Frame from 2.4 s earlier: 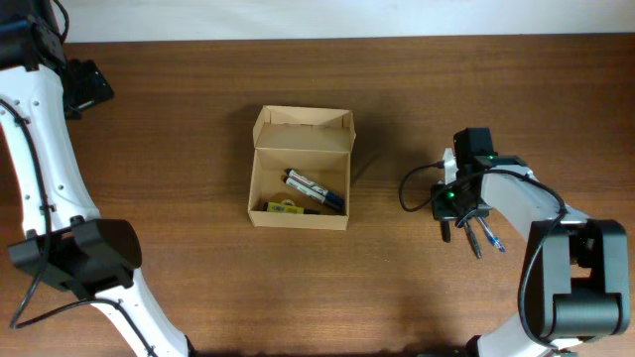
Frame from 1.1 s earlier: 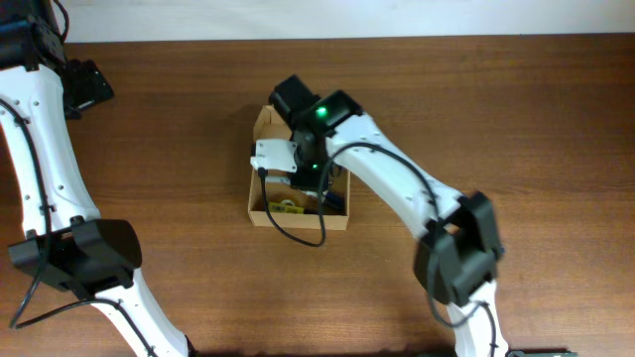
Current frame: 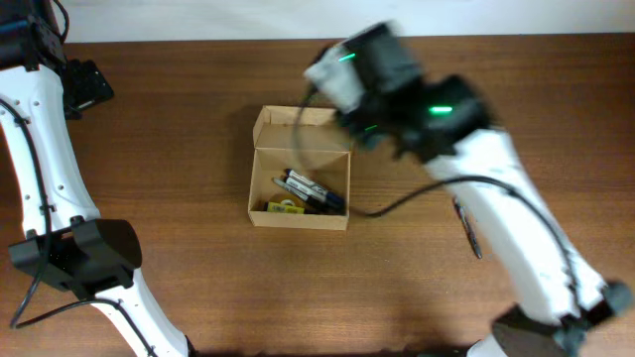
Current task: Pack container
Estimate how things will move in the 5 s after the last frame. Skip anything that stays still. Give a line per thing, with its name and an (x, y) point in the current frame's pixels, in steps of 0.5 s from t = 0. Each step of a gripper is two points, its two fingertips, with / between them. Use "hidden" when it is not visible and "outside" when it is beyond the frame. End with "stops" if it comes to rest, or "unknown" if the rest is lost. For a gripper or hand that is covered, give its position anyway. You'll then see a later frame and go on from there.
black ballpoint pen: (467, 226) (467, 226) (467, 226) (467, 226) (467, 226) (466, 226) (439, 219) (377, 201) (315, 183) (299, 186) (295, 194)
robot's right gripper: (353, 109)/(370, 88) (506, 88)/(535, 85) (465, 176)/(485, 175) (467, 213)/(486, 211) (462, 226)/(481, 224) (455, 233)/(469, 231) (457, 214)/(457, 214) (363, 112)/(363, 112) (302, 172)/(302, 172) (301, 202)/(303, 177) (329, 115)/(342, 90)

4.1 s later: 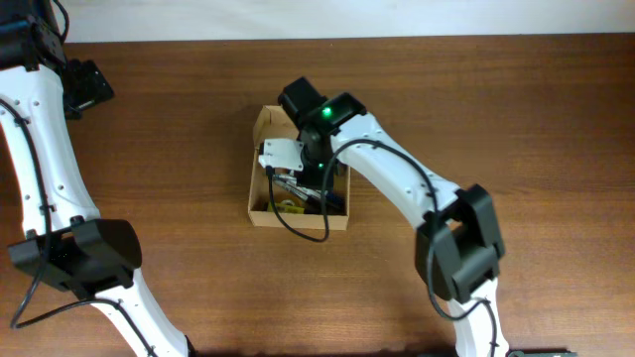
black ballpoint pen: (303, 179) (299, 187) (295, 195) stops
blue ballpoint pen: hidden hidden (482, 222) (482, 222) (482, 222) (482, 222) (474, 223) (410, 147) (342, 146) (299, 178) (298, 182)
robot's right gripper: (303, 180)/(303, 180) (302, 198)/(304, 176) (378, 83)/(398, 60) (508, 132)/(533, 127) (471, 210)/(487, 204) (467, 221)/(481, 216) (470, 215)/(470, 215) (436, 124)/(436, 124) (304, 149)/(305, 149) (289, 182)/(289, 182) (287, 181)/(287, 181)

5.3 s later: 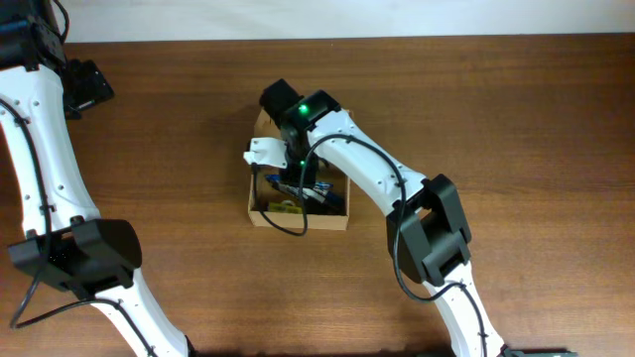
cardboard box with hinged lid: (301, 168) (302, 165) (302, 165) (302, 165) (301, 158) (300, 152) (296, 149) (291, 158) (291, 166) stops
blue ballpoint pen: (300, 182) (310, 168) (311, 168) (311, 168) (310, 166) (310, 164) (306, 162) (298, 163) stops
robot's left gripper: (41, 129)/(97, 104) (52, 122)/(105, 95) (142, 93)/(142, 93) (216, 102)/(216, 102) (241, 136)/(241, 136) (265, 134)/(265, 134) (273, 109)/(273, 109) (286, 71)/(286, 71) (298, 74)/(298, 74) (278, 73)/(278, 73) (232, 114)/(232, 114)
robot's right gripper: (292, 180)/(292, 180) (289, 194)/(295, 171) (312, 93)/(312, 93) (399, 77)/(399, 77) (377, 143)/(377, 143) (345, 146)/(345, 146) (333, 99)/(333, 99) (320, 91)/(320, 91) (312, 87)/(312, 87) (331, 82)/(331, 82) (364, 117)/(364, 117)

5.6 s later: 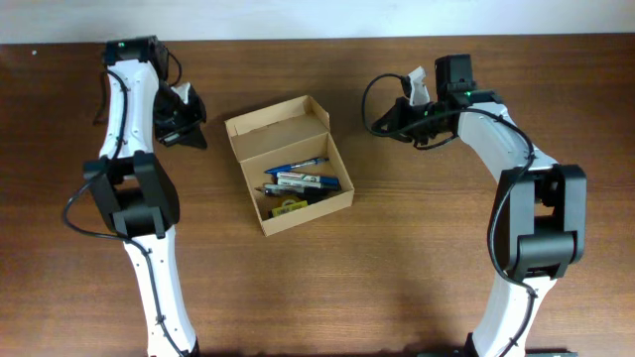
cardboard box with hinged lid: (291, 166) (294, 163) (298, 159) (300, 157) (302, 152) (305, 138) (304, 138) (300, 156) (297, 171) stops
black ballpoint pen: (289, 192) (290, 192) (291, 188) (292, 187) (292, 184) (294, 179) (293, 178) hidden hidden hidden hidden
blue ballpoint pen: (296, 165) (300, 165) (308, 164) (311, 164) (312, 162) (315, 158) (315, 157) hidden hidden hidden hidden
robot's left gripper: (208, 147)/(208, 147) (236, 143)/(236, 143) (261, 132)/(261, 132) (265, 123)/(265, 123) (272, 127)/(272, 127) (273, 104)/(273, 104) (270, 91)/(270, 91) (268, 91)/(268, 91) (264, 97)/(264, 97) (243, 102)/(243, 102) (257, 163)/(257, 163)
robot's right gripper: (374, 127)/(374, 127) (378, 134)/(378, 134) (372, 142)/(372, 142) (358, 134)/(358, 134) (351, 123)/(351, 123) (349, 115)/(349, 115) (339, 94)/(339, 94) (335, 114)/(335, 114) (331, 154)/(331, 154) (343, 161)/(343, 161) (335, 178)/(335, 178)

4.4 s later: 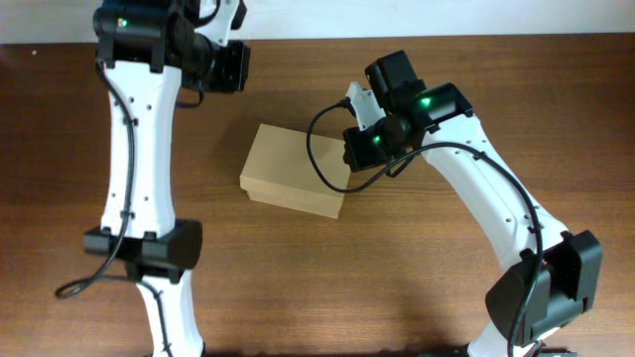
robot's left gripper: (243, 86)/(243, 86) (255, 155)/(255, 155) (257, 170)/(257, 170) (195, 55)/(209, 55) (78, 0)/outside (81, 7)/(154, 3) stops
robot's right gripper: (346, 160)/(346, 160) (335, 173)/(335, 173) (337, 173)/(337, 173) (426, 18)/(426, 18) outside outside outside (468, 3)/outside (528, 131)/(609, 131) (470, 213)/(529, 213) (447, 231)/(498, 230)

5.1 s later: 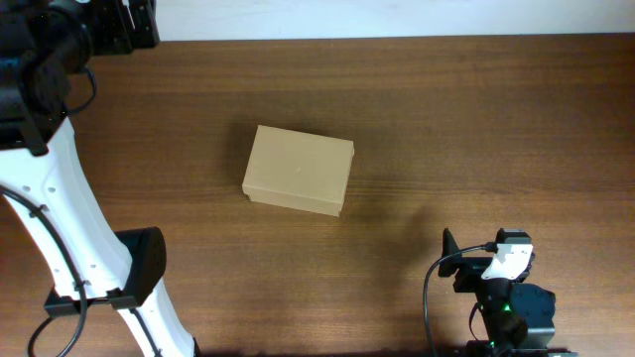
robot's left gripper: (82, 8)/(154, 4) (82, 8)/(154, 4) (82, 8)/(154, 4) (88, 74)/(160, 69) (108, 156)/(183, 160) (160, 199)/(222, 209) (181, 211)/(235, 220) (175, 219)/(228, 223) stops

